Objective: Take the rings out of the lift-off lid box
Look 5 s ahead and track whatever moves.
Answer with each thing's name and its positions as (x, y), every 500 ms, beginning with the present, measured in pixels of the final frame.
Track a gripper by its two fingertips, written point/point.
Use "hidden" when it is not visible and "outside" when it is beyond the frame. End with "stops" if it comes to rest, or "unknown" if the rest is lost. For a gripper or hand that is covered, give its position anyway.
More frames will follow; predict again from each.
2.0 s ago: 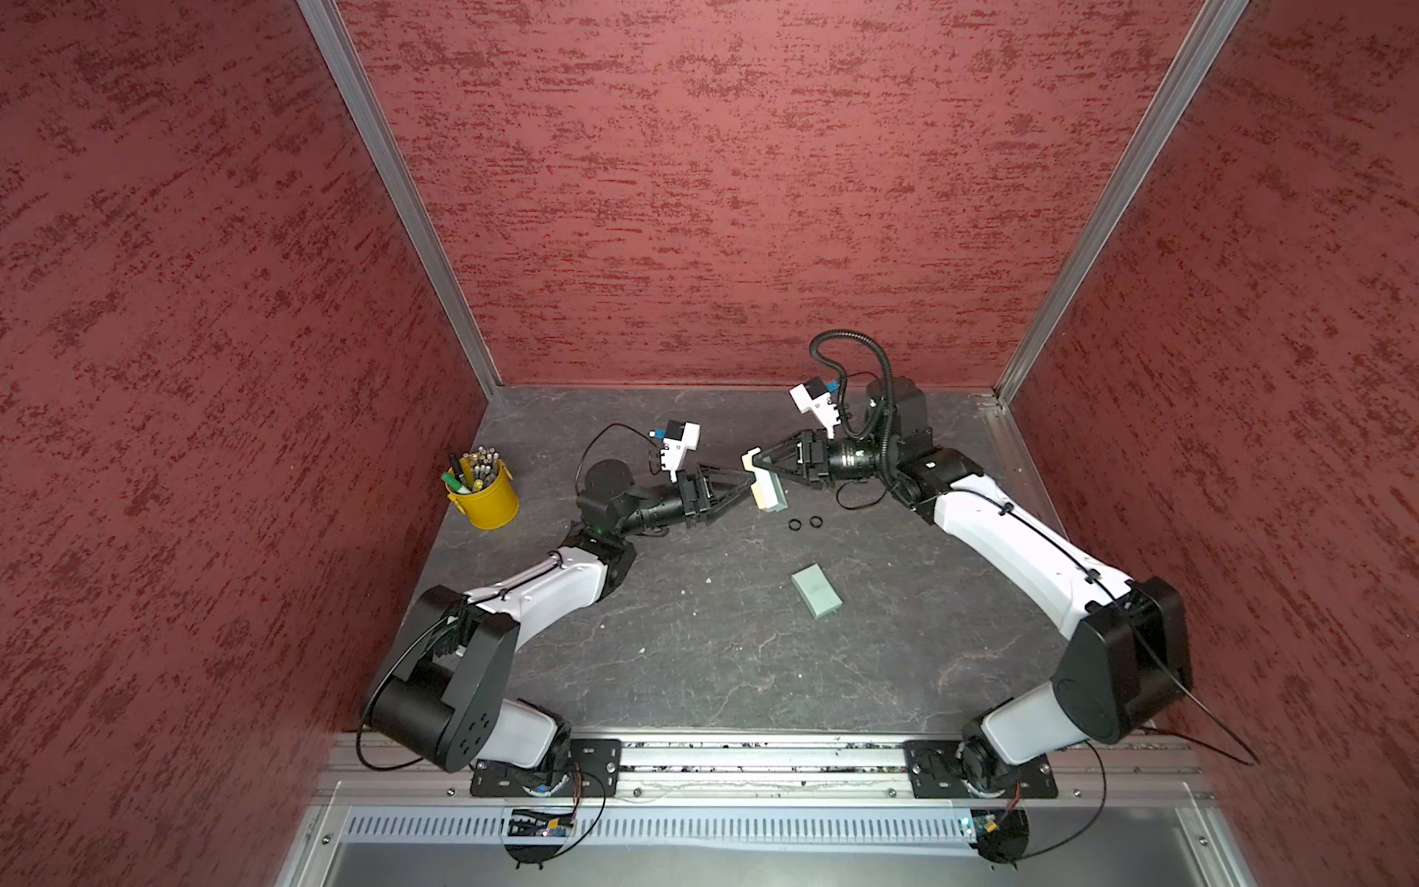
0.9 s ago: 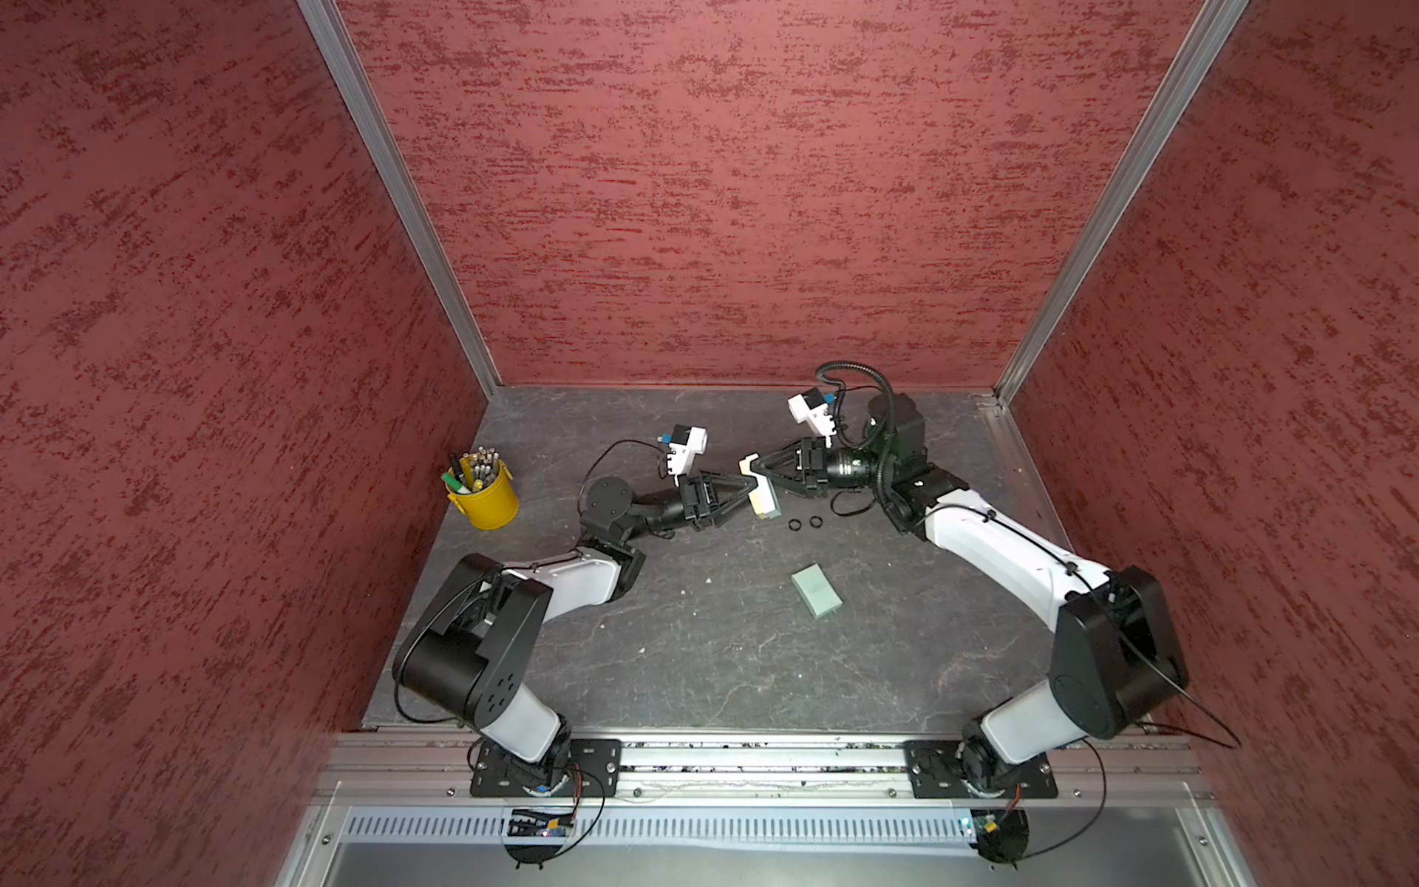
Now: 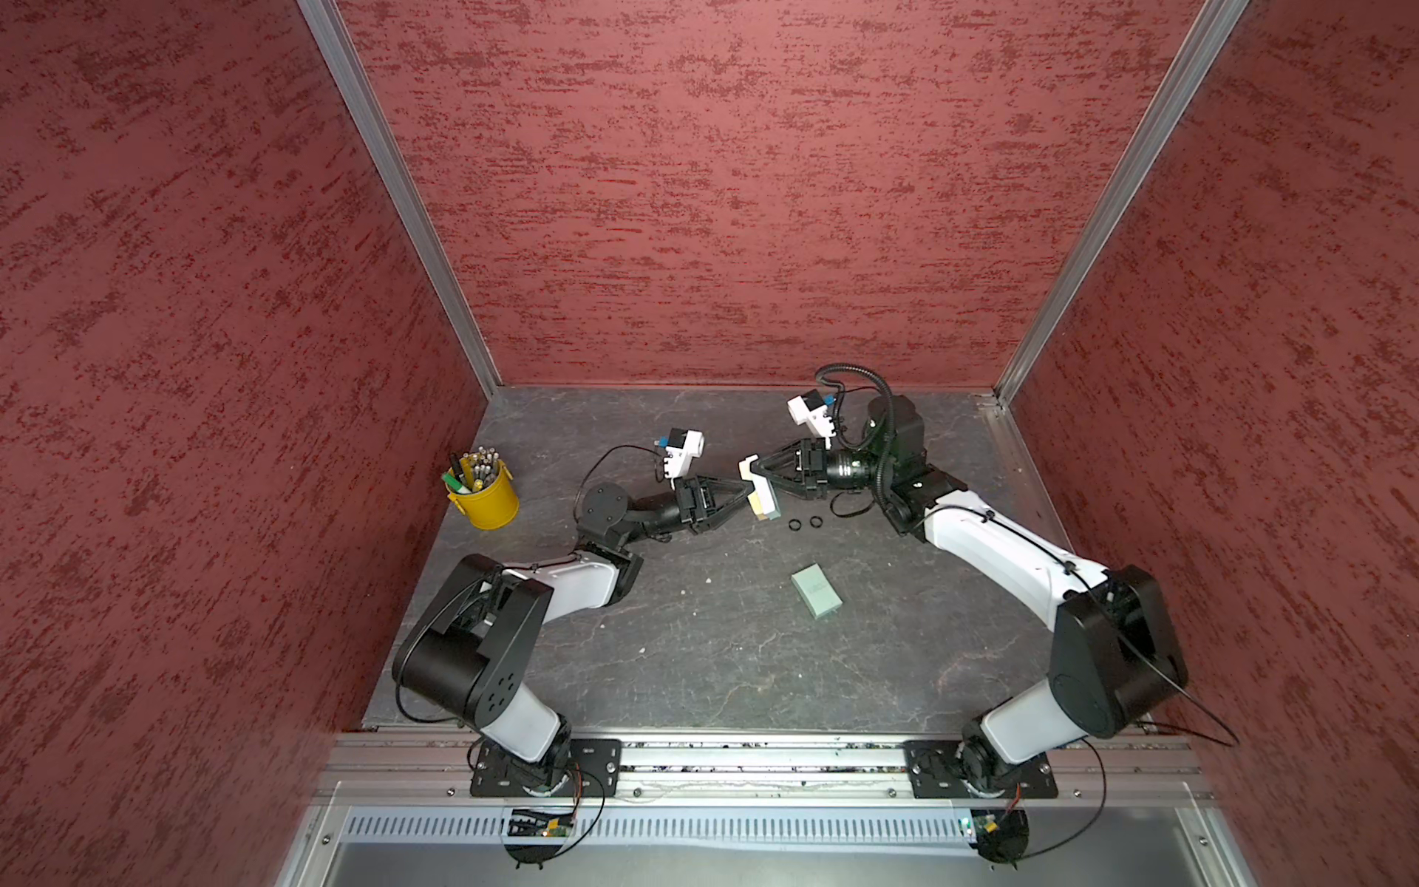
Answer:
mint green box lid: (763, 488) (772, 483) (780, 499) (775, 526) (761, 561) (756, 574) stops
cream box base with black insert: (756, 488) (752, 488) (733, 483) (722, 483) stops
robot's left gripper: (754, 492)/(752, 486) (749, 493)/(748, 486) (733, 489)/(732, 482) (713, 488)/(713, 481) stops
robot's right gripper: (752, 465)/(756, 473) (762, 460)/(765, 469) (777, 457)/(787, 464) (744, 539)/(763, 542) (745, 557)/(766, 560) (741, 533)/(774, 532) (746, 467)/(757, 459) (732, 490)/(734, 488) (712, 500)/(713, 502) stops

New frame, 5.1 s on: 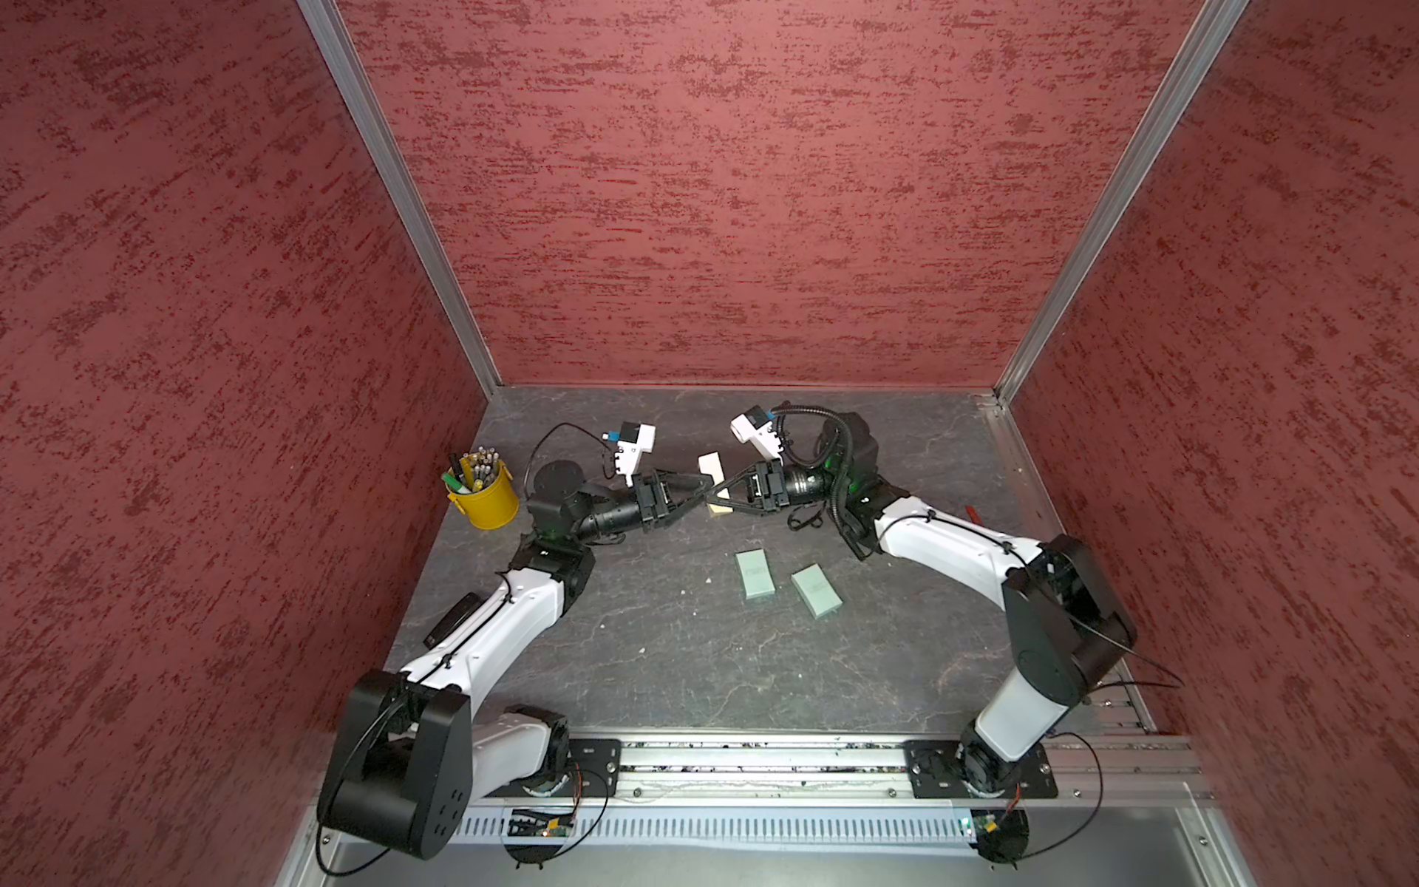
cream box base with black insert: (714, 483) (714, 488) (701, 546) (696, 568) (681, 574) stops
robot's left gripper: (707, 490)/(711, 480) (643, 494)/(652, 475) (631, 515)/(645, 492) (634, 524)/(652, 503) (644, 538)/(667, 521) (664, 525)/(679, 516) (672, 549)/(687, 541) (657, 575)/(673, 565) (656, 595)/(675, 582) (657, 553)/(668, 546) (658, 581)/(668, 574)
robot's right gripper: (705, 496)/(705, 500) (704, 502)/(711, 504) (692, 556)/(705, 558) (685, 579)/(705, 583) (692, 568)/(711, 569) (683, 610)/(692, 609) (693, 592)/(701, 592) (705, 566)/(715, 565) (705, 547)/(716, 545) (699, 584)/(706, 582) (699, 573)/(706, 571)

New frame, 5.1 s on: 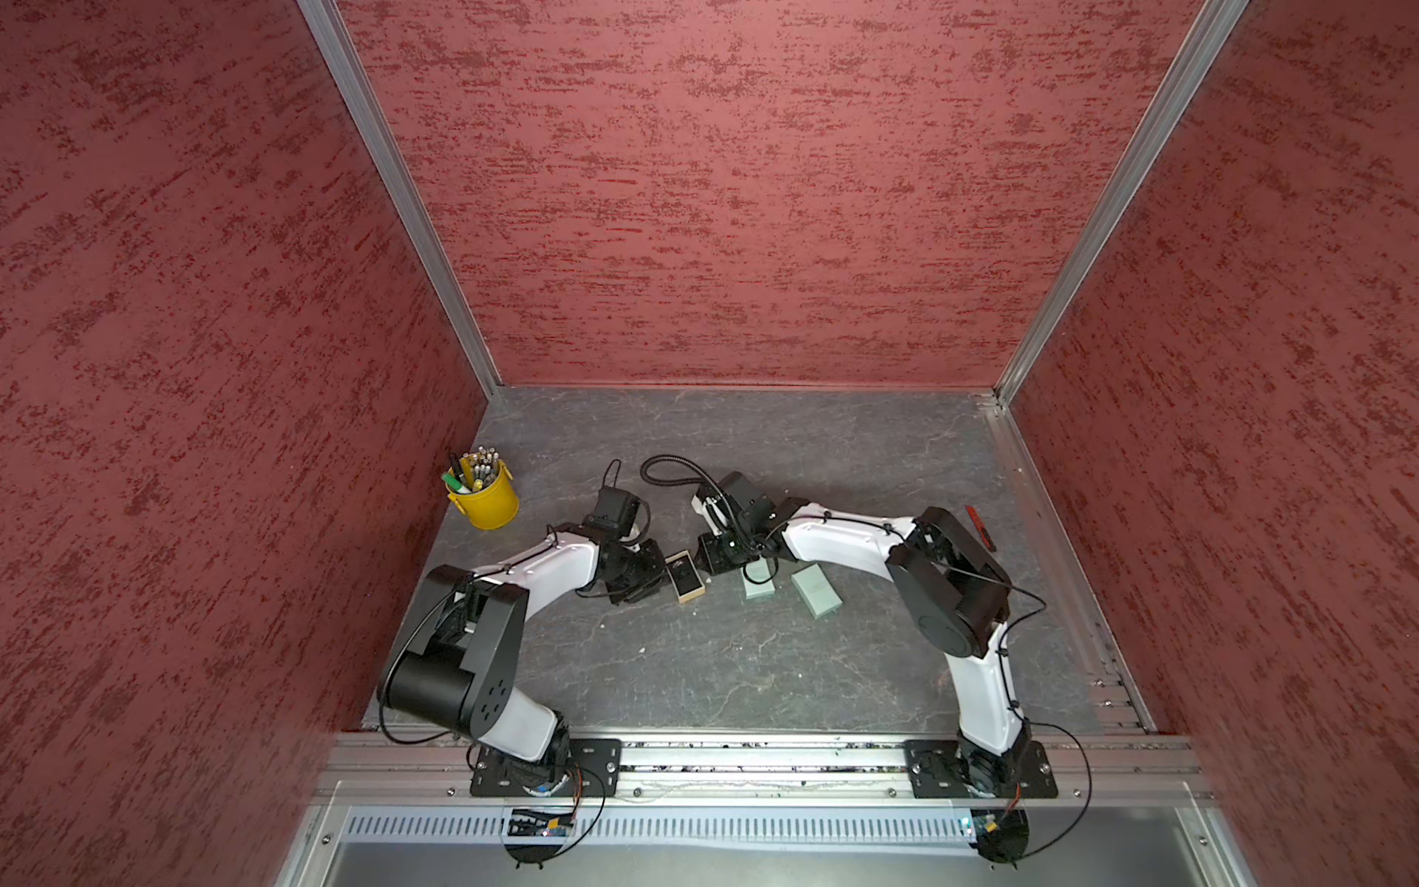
robot's right gripper: (697, 564)/(704, 562) (709, 567)/(716, 564) (701, 597)/(708, 594) (698, 584)/(705, 581) (695, 578)/(700, 575) (686, 580)/(692, 578) (667, 559)/(675, 552) (669, 569)/(677, 562) stops

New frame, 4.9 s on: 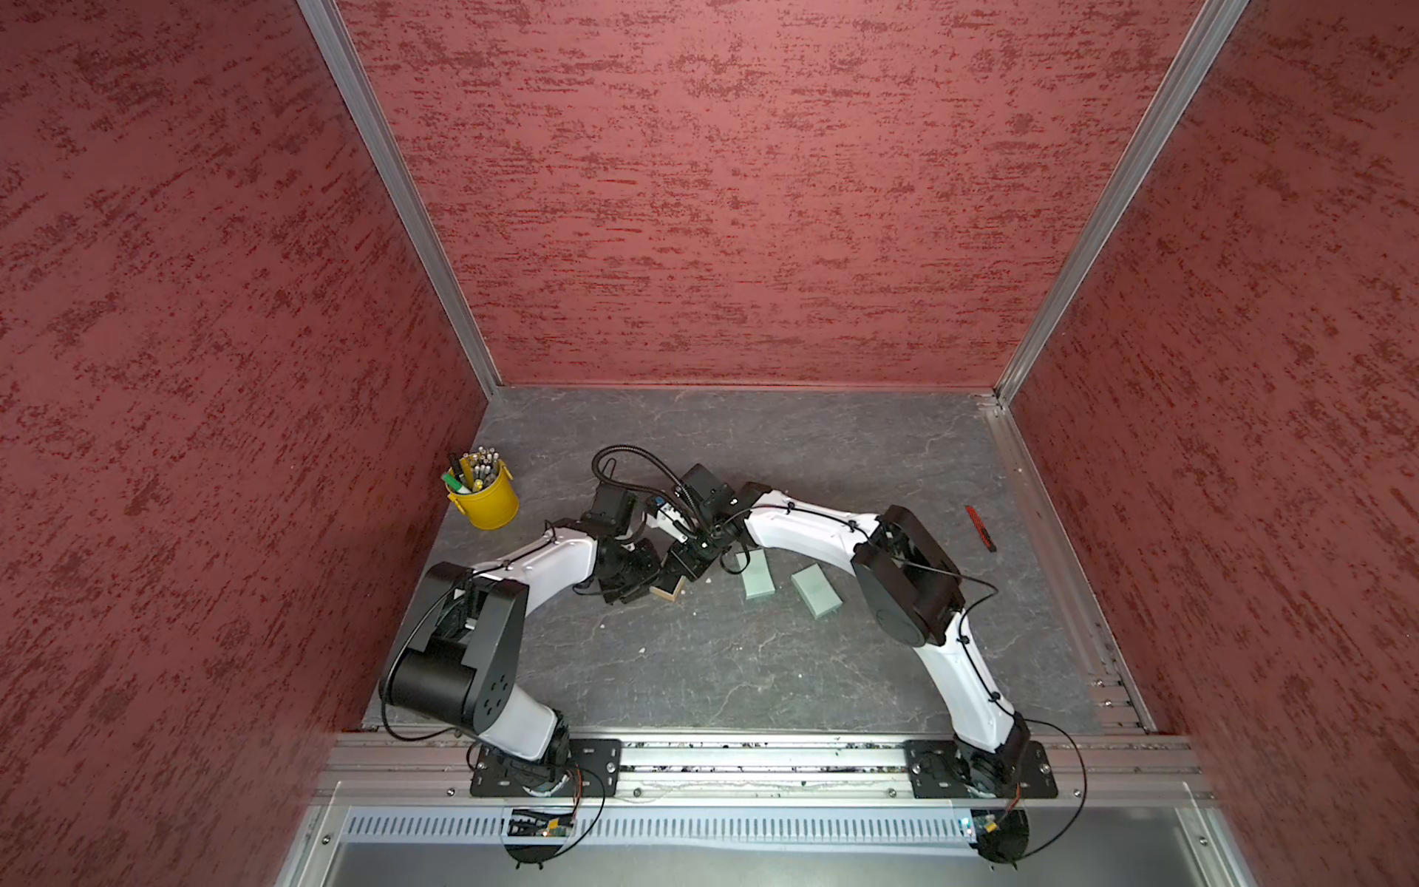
small dark ring: hidden hidden (672, 546) (692, 537) (696, 536) (700, 533) hidden hidden hidden hidden hidden
robot's right gripper: (671, 571)/(674, 568) (673, 569)/(674, 568) (670, 545)/(672, 544) (699, 523)/(701, 522) (699, 532)/(706, 530) (692, 515)/(699, 511) (678, 546)/(686, 539) (678, 560)/(686, 552) stops

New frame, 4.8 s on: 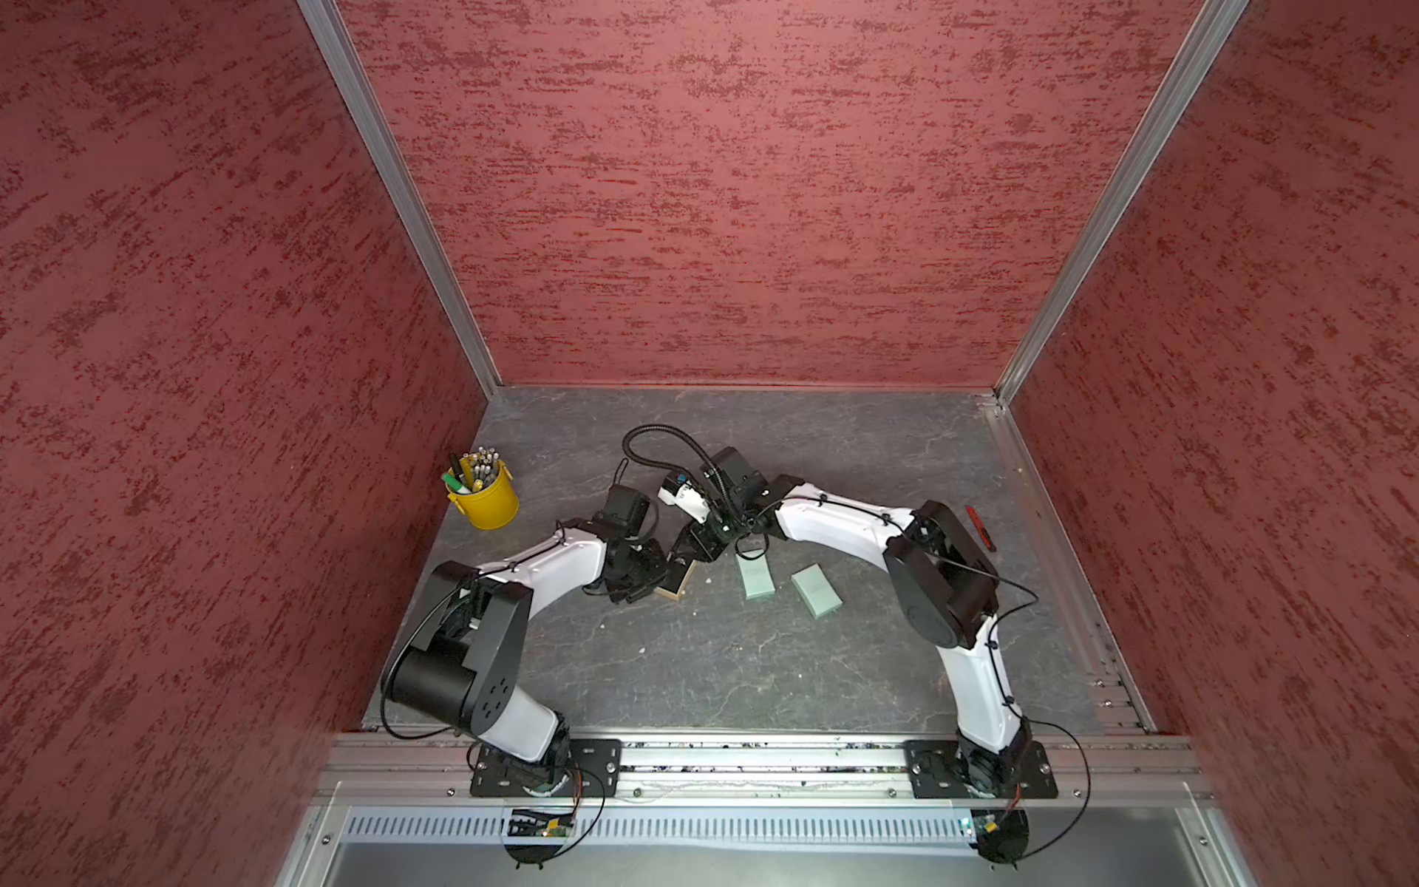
robot's right gripper: (674, 552)/(681, 544) (675, 567)/(682, 559) (674, 565)/(682, 556) (680, 560)/(681, 559) (676, 556)/(678, 554) (687, 532)/(689, 531) (718, 518)/(720, 517) (716, 531)/(724, 528) (708, 523)/(713, 521) (687, 560)/(689, 559) (693, 564)/(695, 563)

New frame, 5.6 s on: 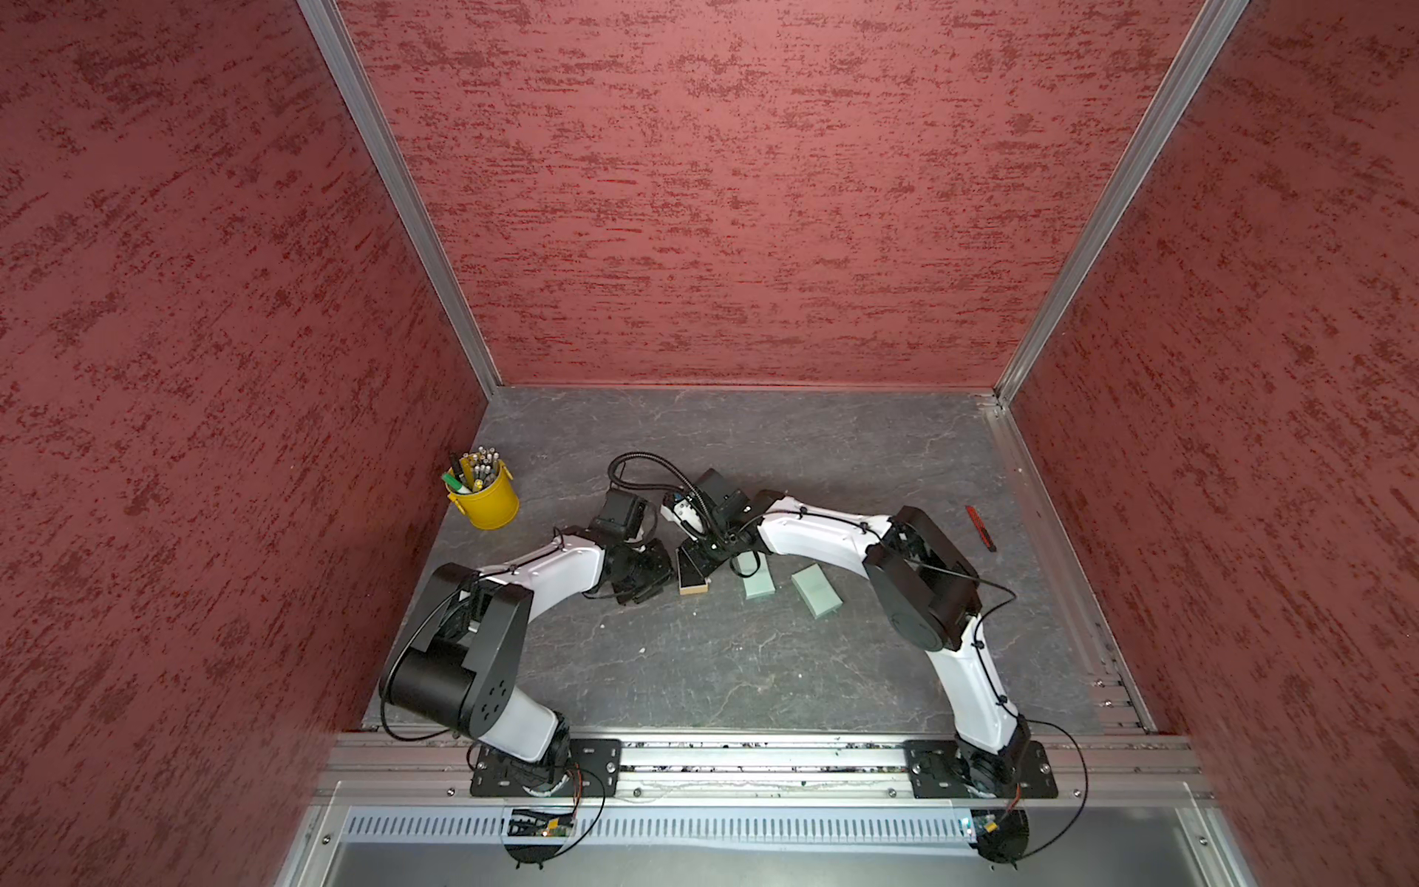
mint green box lid: (756, 574) (756, 574) (756, 574) (756, 574) (756, 574) (756, 574) (753, 564) (721, 549) (706, 556) stops
robot's right gripper: (683, 566)/(688, 561) (683, 564)/(689, 559) (689, 559)/(698, 552) (717, 557)/(752, 540) (733, 572)/(767, 559) (744, 580)/(773, 570) (747, 574)/(769, 566) (707, 545)/(728, 537) (698, 566)/(718, 558) stops

